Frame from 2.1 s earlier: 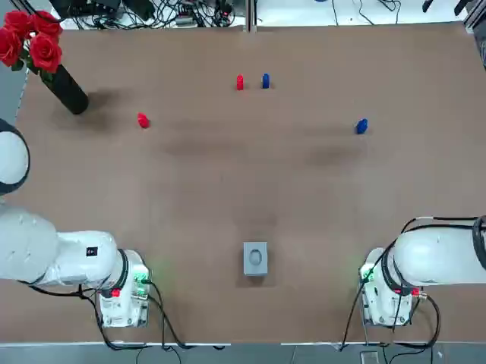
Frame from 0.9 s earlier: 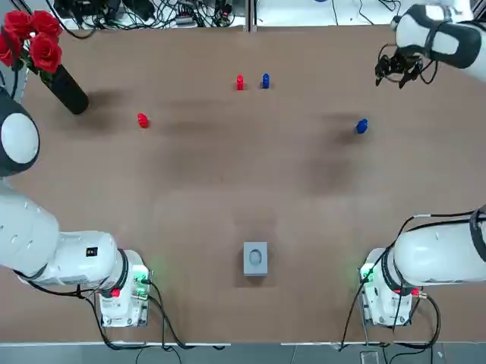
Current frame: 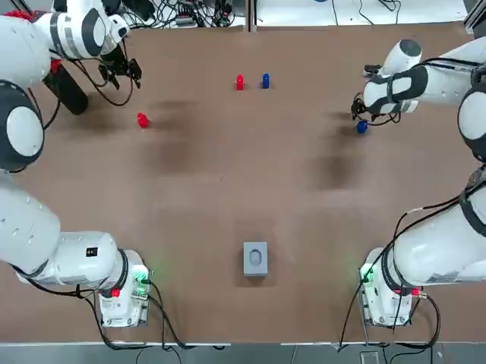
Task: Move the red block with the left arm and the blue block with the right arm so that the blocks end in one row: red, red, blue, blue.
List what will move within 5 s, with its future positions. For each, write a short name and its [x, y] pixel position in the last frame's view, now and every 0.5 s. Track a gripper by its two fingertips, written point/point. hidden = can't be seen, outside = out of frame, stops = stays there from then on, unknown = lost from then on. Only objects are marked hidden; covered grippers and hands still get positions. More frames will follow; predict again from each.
red block: [143, 121] [143, 121] [143, 121] [142, 121] [141, 120] [148, 116] [159, 110] [173, 103] [181, 93] [198, 87] [206, 84]
blue block: [362, 127] [362, 127] [362, 127] [362, 127] [362, 127] [363, 126] [363, 125] [355, 119] [341, 112] [327, 103] [314, 95]
left gripper: [118, 89]/[139, 88] [125, 103]/[145, 102] [130, 110]/[145, 108] [134, 115]/[144, 113] [136, 118]/[144, 116] [143, 113]/[151, 112] [155, 106]/[163, 105] [169, 99]/[177, 98] [177, 89]/[185, 88] [193, 84]/[202, 83] [202, 80]/[210, 79]
right gripper: [354, 119]/[372, 121] [357, 123]/[368, 124] [358, 123]/[367, 124] [359, 123]/[368, 124] [360, 122]/[368, 124] [360, 122]/[369, 124] [361, 121]/[369, 123] [353, 113]/[361, 116] [339, 107]/[346, 110] [325, 97]/[332, 100] [311, 89]/[319, 92]

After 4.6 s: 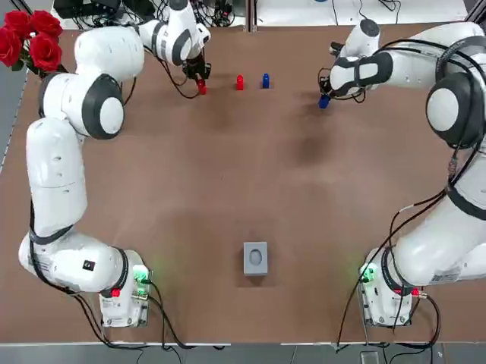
red block: [201, 86] [207, 83] [211, 81] stops
blue block: [324, 101] [311, 93] [303, 88] [297, 84] [292, 84] stops
left gripper: [197, 83]/[205, 82] [203, 79]/[211, 79] [207, 78]/[214, 77] [205, 73]/[217, 73] [193, 54]/[212, 53] outside outside outside outside outside outside
right gripper: [322, 96]/[330, 99] [308, 87]/[316, 90] [299, 81]/[307, 84] [293, 77]/[302, 80] [288, 77]/[297, 79] [285, 76]/[297, 79] [282, 73]/[299, 78] [303, 59]/[324, 64] [357, 26]/[384, 30] [406, 18]/[435, 20] [427, 17]/[458, 15]

